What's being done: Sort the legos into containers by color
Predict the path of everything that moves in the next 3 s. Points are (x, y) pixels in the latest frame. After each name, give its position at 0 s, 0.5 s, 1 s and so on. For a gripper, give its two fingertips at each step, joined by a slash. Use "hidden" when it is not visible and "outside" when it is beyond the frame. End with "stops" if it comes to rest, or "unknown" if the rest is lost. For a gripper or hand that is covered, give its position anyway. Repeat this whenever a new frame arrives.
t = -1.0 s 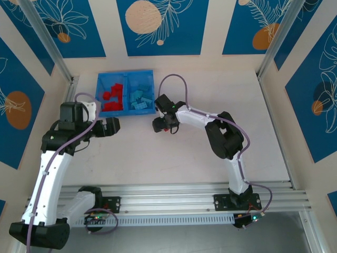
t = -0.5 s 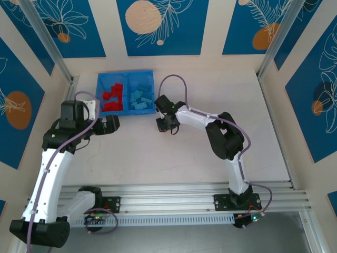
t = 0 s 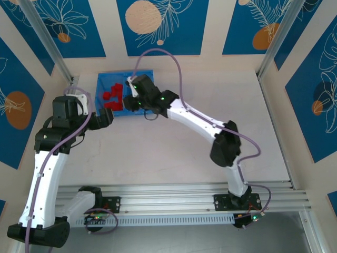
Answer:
robot's left gripper: (88, 117)/(109, 113) (92, 118)/(114, 118) (96, 117)/(118, 119) (95, 122)/(116, 124) (94, 133)/(114, 134) (100, 131)/(118, 132) (102, 122)/(120, 123)
robot's right gripper: (127, 102)/(131, 100) (117, 102)/(121, 100) (113, 85)/(125, 82) (132, 86)/(147, 82) (208, 118)/(228, 119) (219, 125)/(237, 128) (214, 119)/(231, 119)

